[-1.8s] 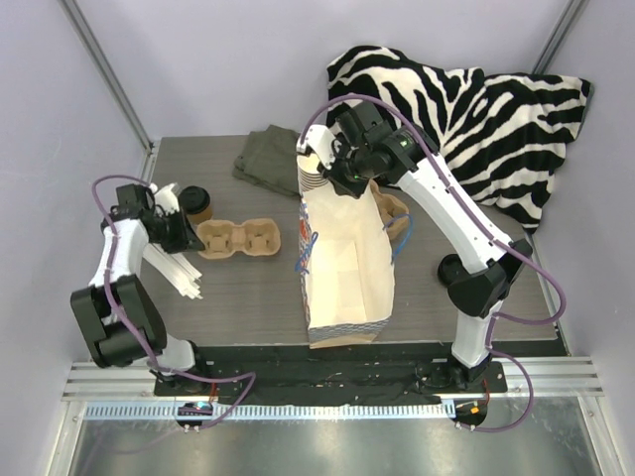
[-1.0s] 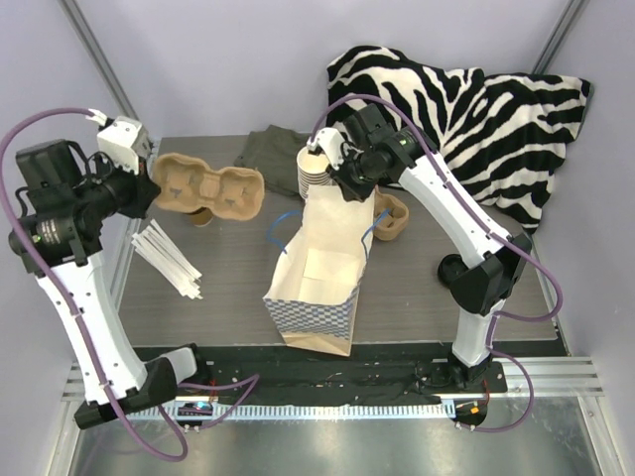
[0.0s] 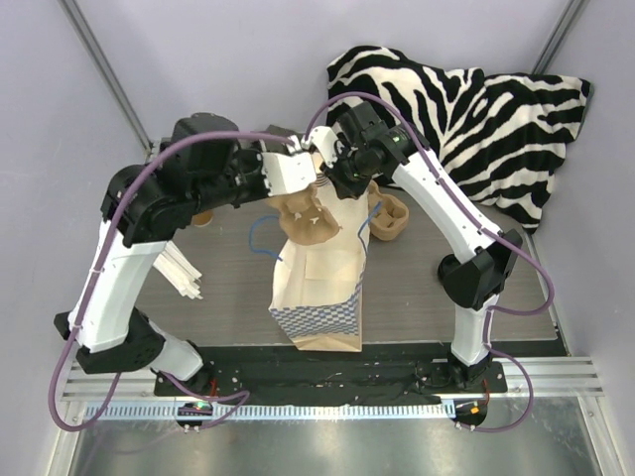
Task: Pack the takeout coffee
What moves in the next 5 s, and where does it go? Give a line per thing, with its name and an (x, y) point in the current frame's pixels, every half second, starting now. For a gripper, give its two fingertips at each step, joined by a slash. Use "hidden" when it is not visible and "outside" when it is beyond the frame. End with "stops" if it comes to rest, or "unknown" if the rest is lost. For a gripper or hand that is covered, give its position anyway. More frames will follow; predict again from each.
checkered paper bag with blue handles: (321, 274) (323, 275) (327, 279) (323, 283) (322, 282) (318, 282) (315, 281) (313, 280) (313, 280) (309, 279) (307, 279)
brown pulp cup carrier: (301, 207) (321, 230) (321, 282) (314, 304) (316, 305) (316, 301) (316, 297) (316, 293) stops
robot's left gripper: (267, 169)/(268, 171) (304, 187)/(304, 189) (317, 233)/(316, 235) (313, 266)/(312, 268) (316, 273)/(315, 276) (318, 265)/(314, 281) (326, 226)/(322, 254) (284, 165)/(300, 213) (169, 159)/(208, 164) (161, 198)/(194, 193) (173, 196)/(205, 194)
robot's right gripper: (340, 196)/(340, 195) (336, 198)/(336, 198) (333, 200)/(333, 200) (333, 207)/(333, 207) stops

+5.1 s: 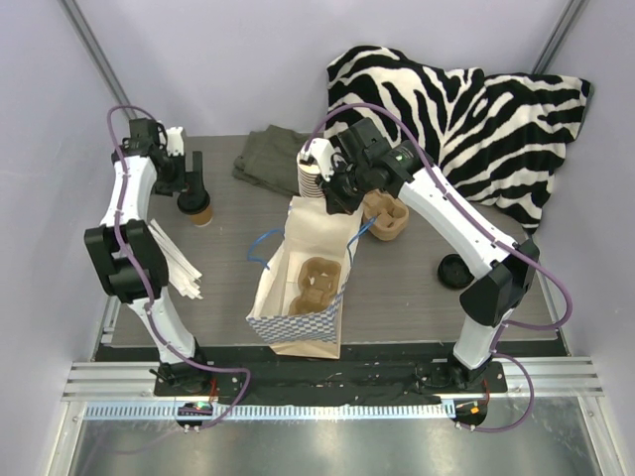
checkered paper bag with blue handles: (307, 279) (308, 279) (307, 279) (307, 279) (308, 279) (311, 280) (315, 281) (317, 283) (316, 287) (311, 291) (310, 295)
brown pulp cup carrier: (315, 291) (315, 291) (315, 291) (315, 291) (315, 291) (316, 292) (317, 295) (315, 299) (315, 304) (310, 307) (309, 309)
brown coffee cup with black lid: (195, 205) (195, 205) (195, 205) (194, 202) (194, 195) (208, 161) (261, 172) (318, 224) (310, 254) hidden hidden
robot's left gripper: (174, 194)/(205, 192) (178, 196)/(208, 196) (180, 198)/(206, 197) (181, 197)/(204, 197) (181, 188)/(205, 192) (178, 142)/(206, 154) (236, 147)/(257, 179) (310, 201)/(312, 242) (304, 250)/(297, 284) (316, 266)/(307, 299) (323, 267)/(315, 298)
robot's right gripper: (330, 210)/(330, 210) (330, 210)/(330, 210) (329, 210)/(329, 210) (329, 210)/(329, 210) (329, 210)/(329, 210) (331, 212)/(332, 212) (333, 212)/(333, 212) (328, 213)/(328, 213) (328, 218)/(329, 218) (326, 225)/(327, 225) (326, 228)/(326, 228)

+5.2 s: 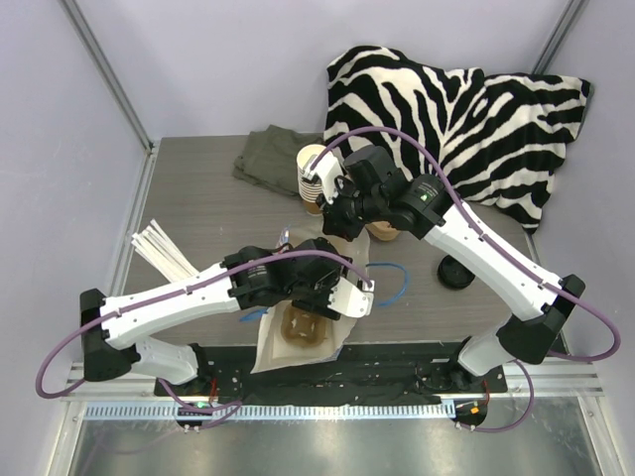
robot's left gripper: (327, 262)/(321, 293) (320, 256)/(316, 286) (320, 259)/(318, 288) (319, 257)/(317, 286) (318, 260)/(317, 288) (318, 261)/(319, 289) (316, 263)/(317, 290) (315, 263)/(317, 289) (315, 262)/(317, 289) (315, 258)/(317, 287) (313, 255)/(317, 290)

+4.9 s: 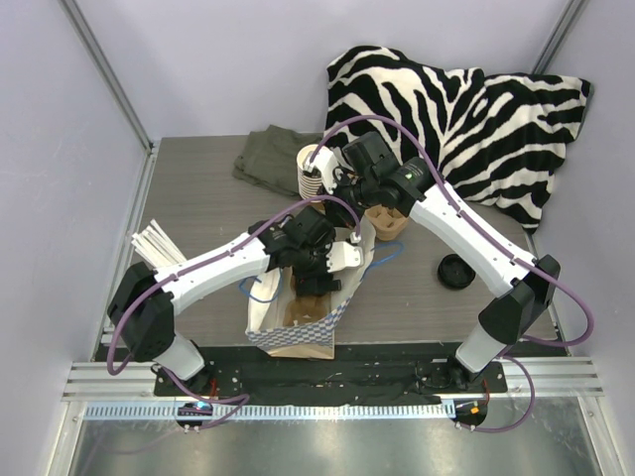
checkered paper bag with blue handles: (307, 286) (308, 286) (309, 286) (313, 285) (314, 284) (312, 283) (308, 281) (302, 277) (292, 276) (278, 280) (280, 279)
brown pulp cup carrier: (310, 299) (310, 299) (310, 300) (308, 302) (304, 303) (299, 305) (295, 303) (289, 298) stops
brown coffee cup with black lid: (313, 279) (313, 279) (313, 279) (310, 278) (306, 278) (302, 278) (298, 275) (292, 271) (290, 268) (298, 273) (299, 274)
robot's left gripper: (313, 255)/(316, 290) (314, 253)/(317, 289) (314, 254)/(316, 290) (316, 255)/(318, 291) (317, 253)/(319, 290) (320, 252)/(322, 289) (321, 250)/(325, 287) (321, 249)/(326, 286) (321, 252)/(324, 288) (318, 240)/(321, 278) (323, 215)/(329, 256)
robot's right gripper: (327, 224)/(327, 223) (327, 224)/(327, 223) (326, 224)/(326, 224) (324, 222)/(324, 222) (322, 219)/(322, 219) (318, 214)/(318, 214) (313, 209)/(313, 209) (306, 205)/(306, 205) (303, 204)/(303, 204) (317, 214)/(317, 214) (314, 212)/(315, 212)

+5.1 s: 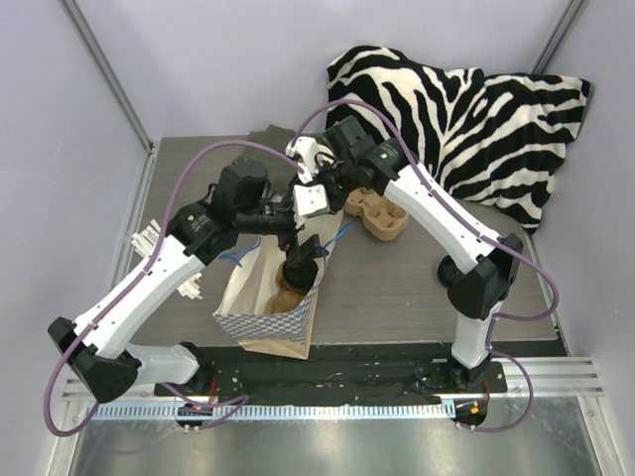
white wrapped straw: (176, 249) (176, 249) (176, 249) (176, 249) (176, 249) (176, 249) (176, 249) (183, 236) (191, 221) (167, 155) (190, 122)
robot's left gripper: (322, 211)/(329, 253) (302, 188)/(321, 227) (257, 151)/(291, 171) (170, 170)/(201, 155) (154, 236)/(172, 219) (160, 225)/(166, 219) (155, 226)/(161, 222) (158, 224)/(160, 223) (175, 203)/(175, 203) (145, 121)/(145, 121) (164, 67)/(165, 67)
robot's right gripper: (314, 212)/(314, 211) (313, 210)/(314, 208) (309, 214)/(316, 202) (300, 208)/(316, 184) (298, 190)/(319, 166) (317, 176)/(342, 154) (320, 175)/(345, 153) (320, 174)/(346, 152) (324, 172)/(351, 149) (326, 168)/(354, 146) (330, 161)/(360, 139)

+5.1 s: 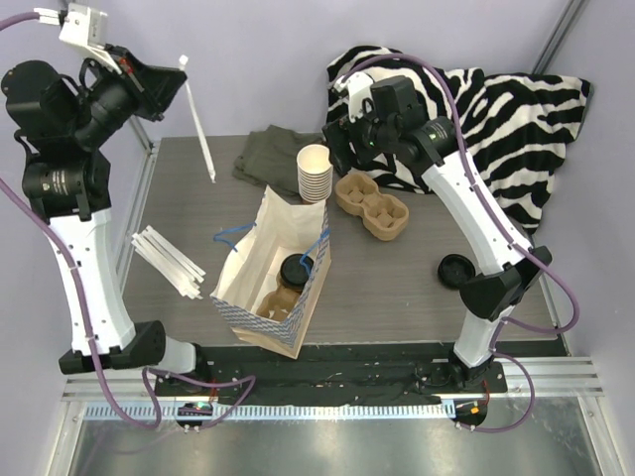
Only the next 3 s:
white wrapped straw: (198, 119) (248, 194) (272, 252) (275, 279) (283, 289) stops
robot's left gripper: (183, 71)/(183, 71) (284, 148)/(284, 148) (288, 219)/(289, 220) (279, 215)/(290, 223) (243, 132)/(261, 137) (179, 141)/(214, 132) (162, 215)/(194, 206)
robot's right gripper: (331, 160)/(361, 138) (341, 153)/(374, 131) (353, 160)/(387, 136) (353, 163)/(386, 139) (355, 166)/(389, 143) (403, 148)/(438, 139) (430, 197)/(464, 198)

